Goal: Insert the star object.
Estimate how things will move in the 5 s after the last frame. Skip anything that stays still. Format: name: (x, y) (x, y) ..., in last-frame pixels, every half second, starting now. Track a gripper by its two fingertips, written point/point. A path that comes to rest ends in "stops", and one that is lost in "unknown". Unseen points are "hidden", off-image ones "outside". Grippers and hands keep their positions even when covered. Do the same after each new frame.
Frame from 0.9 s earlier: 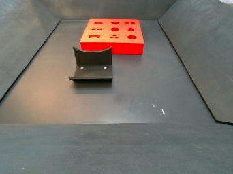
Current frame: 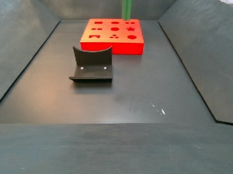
green star peg: (127, 8) (129, 9) (131, 11) (129, 13) (131, 11) (131, 12) (131, 13) (131, 13) stops

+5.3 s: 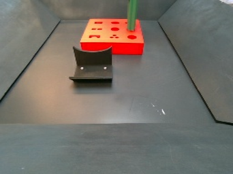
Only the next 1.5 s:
green star peg: (132, 15) (133, 17) (135, 18) (136, 20)
robot gripper: outside (129, 4)/(140, 3) (130, 8)/(141, 7) (131, 13)/(142, 12)

